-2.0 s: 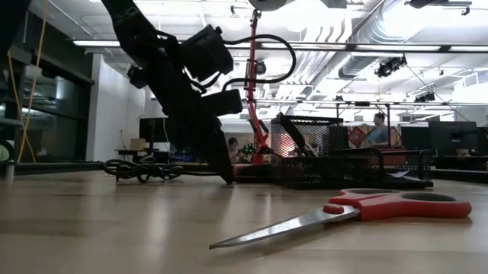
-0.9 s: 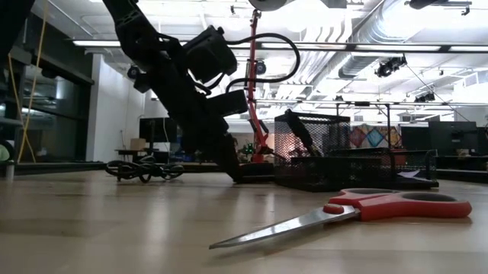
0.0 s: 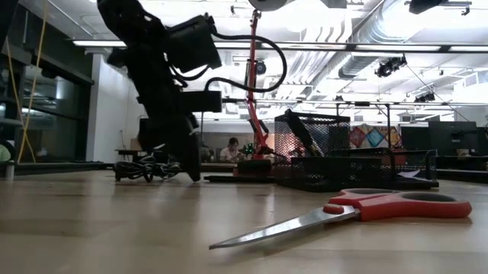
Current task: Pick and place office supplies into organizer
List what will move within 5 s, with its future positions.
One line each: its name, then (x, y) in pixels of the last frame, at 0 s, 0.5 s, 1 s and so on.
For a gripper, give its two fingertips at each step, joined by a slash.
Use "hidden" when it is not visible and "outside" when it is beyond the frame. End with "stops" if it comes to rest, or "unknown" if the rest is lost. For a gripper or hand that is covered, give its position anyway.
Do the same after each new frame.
black pen: (242, 179) (242, 179) (242, 179) (242, 179) (241, 179) (239, 179) (238, 179) (238, 179) (239, 180) (235, 179) (232, 178)
robot's left gripper: (198, 173)/(198, 173) (204, 164)/(204, 164) (215, 162)/(214, 164) (219, 174)/(219, 176) (217, 175)/(217, 175) (212, 174)/(212, 174) (223, 156)/(223, 156) (215, 166)/(213, 169) (215, 177)/(214, 180) (206, 179)/(206, 179) (200, 164)/(200, 164)

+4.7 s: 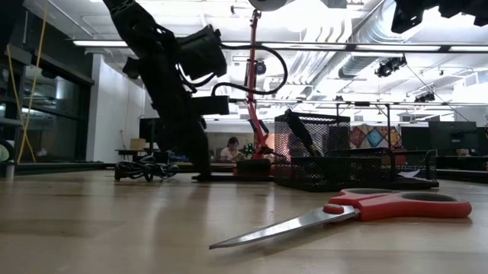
black pen: (233, 178) (231, 178) (228, 179) (226, 179) (226, 179) (226, 179) (226, 179) (226, 180) (224, 181) (221, 182) (218, 183)
bundled black power cord: (147, 169) (147, 169) (147, 169) (147, 169) (147, 169) (147, 169) (151, 169) (154, 170) (144, 169) (134, 168) (135, 169)
robot's left gripper: (203, 176)/(203, 177) (202, 156)/(202, 156) (227, 128)/(227, 127) (207, 118)/(206, 111) (190, 144)/(191, 142) (186, 160)/(186, 160) (192, 172)/(191, 174) (198, 183)/(198, 184) (197, 183)/(197, 183) (195, 175)/(195, 175) (193, 164)/(193, 164)

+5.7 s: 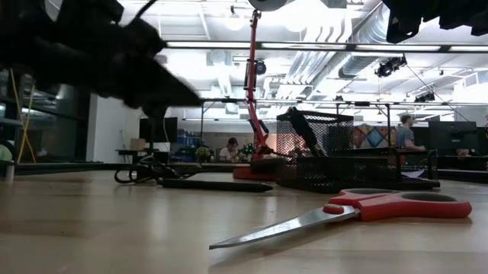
robot's left gripper: (203, 95)/(201, 91) (172, 140)/(167, 138) (167, 168)/(163, 168) (176, 160)/(172, 158) (180, 172)/(172, 176) (174, 191)/(172, 193) (175, 183)/(175, 183) (175, 169)/(175, 169) (168, 175)/(160, 175) (159, 193)/(149, 196) (162, 184)/(160, 184)
robot's right gripper: outside outside outside outside outside outside outside outside outside/(363, 2) outside/(359, 6) outside/(358, 6)

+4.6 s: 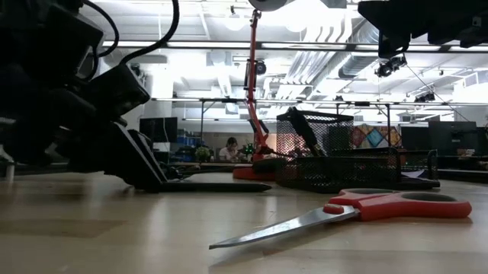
black mesh desk organizer: (358, 152) (358, 152) (358, 152) (358, 152) (358, 152) (358, 152) (359, 152) (364, 152) (368, 152) stops
robot's left gripper: (159, 194)/(153, 196) (164, 180)/(163, 180) (167, 175)/(167, 175) (175, 160)/(166, 157) (191, 89)/(170, 70) (180, 31)/outside (176, 28)/outside (171, 25)/outside (169, 24)/outside (168, 23)/outside (165, 21)/outside
robot's right gripper: outside/(358, 7) outside/(358, 8) (365, 5)/(351, 22) (369, 9)/(354, 25) (313, 54)/(302, 69) (230, 126)/(235, 127) (216, 167)/(226, 164) (216, 180)/(227, 176) (225, 195)/(234, 189) (206, 197)/(212, 191) (202, 213)/(210, 206)

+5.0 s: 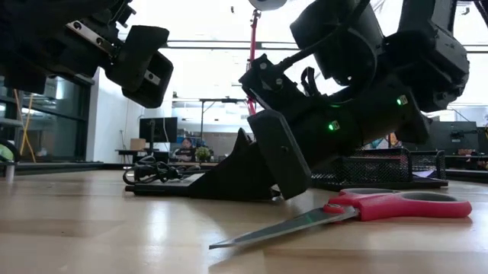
black pen: (203, 190) (199, 191) (188, 127) (228, 81) (269, 36) (273, 21) (267, 13) (267, 14) (270, 17) (281, 19) (305, 40)
robot's left gripper: (165, 21)/outside (166, 21)/outside (169, 17)/outside (196, 10)/outside outside (219, 4)/outside (220, 11)/outside (212, 7)/(209, 3) (213, 8)/(210, 3) (230, 7)/(229, 3) (274, 5)/(274, 3)
robot's right gripper: (202, 213)/(210, 206) (199, 210)/(200, 209) (180, 129)/(180, 129) (238, 128)/(238, 128) (287, 41)/(287, 41) (263, 17)/(263, 18) (252, 6)/(253, 7) (250, 10)/(250, 11) (256, 13)/(258, 16) outside outside

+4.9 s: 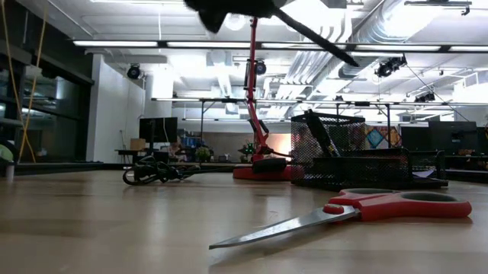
black pen: (307, 33) (295, 70) (294, 86) (300, 88) (313, 116) (323, 144) stops
robot's left gripper: (273, 7)/(274, 4) (271, 7)/(271, 5) (276, 57)/(277, 55) (280, 44)/(280, 43) (290, 72)/(290, 70) (303, 66)/(308, 58) outside outside outside (160, 7)/outside outside
robot's right gripper: outside outside outside outside outside/(474, 43) (485, 39)/(460, 50) (465, 60)/(445, 68) (438, 65)/(428, 71) (324, 13)/(331, 21) outside/(292, 7) outside

